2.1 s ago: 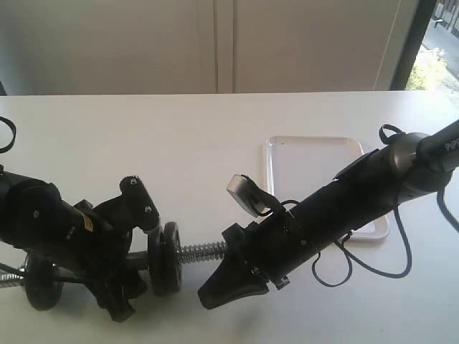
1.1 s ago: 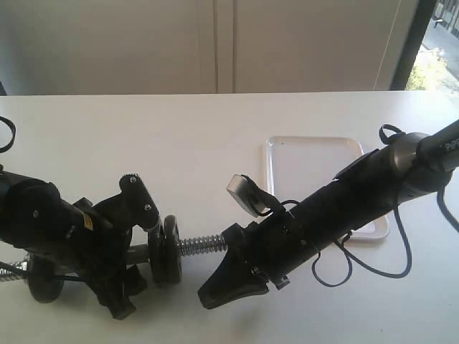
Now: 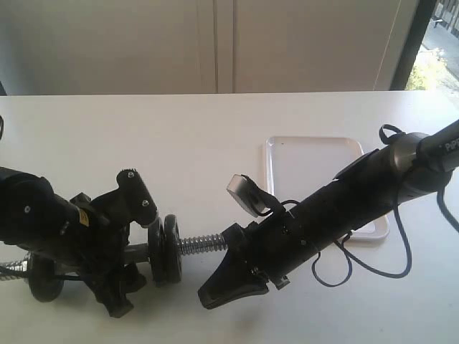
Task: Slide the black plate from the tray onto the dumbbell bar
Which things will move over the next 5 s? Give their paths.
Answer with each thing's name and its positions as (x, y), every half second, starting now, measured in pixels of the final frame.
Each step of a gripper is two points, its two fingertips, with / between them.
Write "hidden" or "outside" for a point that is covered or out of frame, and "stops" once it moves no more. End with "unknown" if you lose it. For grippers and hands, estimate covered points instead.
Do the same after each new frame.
robot's left gripper: (124, 247)/(146, 286) (124, 234)/(146, 274) (107, 205)/(132, 249) (64, 151)/(67, 155) (23, 178)/(25, 181) (21, 178)/(24, 181) outside outside outside outside outside
robot's right gripper: (197, 305)/(197, 305) (197, 304)/(197, 304) (197, 304)/(197, 304) (190, 270)/(191, 270) (252, 134)/(252, 134) (431, 40)/(431, 40) outside stops

